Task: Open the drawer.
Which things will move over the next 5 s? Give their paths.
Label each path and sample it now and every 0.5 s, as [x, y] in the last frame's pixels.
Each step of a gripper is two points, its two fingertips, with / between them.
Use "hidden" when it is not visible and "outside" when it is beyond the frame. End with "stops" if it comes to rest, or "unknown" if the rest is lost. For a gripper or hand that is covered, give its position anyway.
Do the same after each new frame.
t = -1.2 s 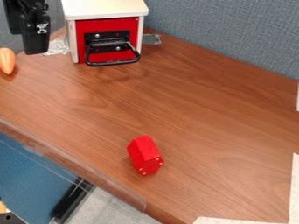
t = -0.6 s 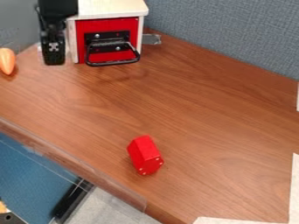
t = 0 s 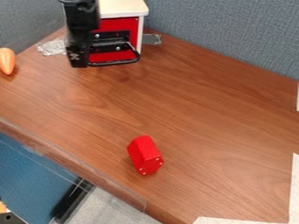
red-fronted wooden drawer: [105, 31] [105, 31] [105, 31] [105, 31] [105, 31] [106, 36] [107, 42] [109, 48] [111, 53] [113, 57] [114, 60]
black robot gripper: [79, 66]/[83, 46] [107, 65]/[108, 48] [113, 70]/[115, 53] [114, 75]/[115, 62] [115, 74]/[116, 67] [116, 79]/[117, 74] [117, 88]/[118, 83] [119, 94]/[119, 88] [123, 100]/[123, 95] [127, 105]/[126, 99] [130, 109]/[129, 103]

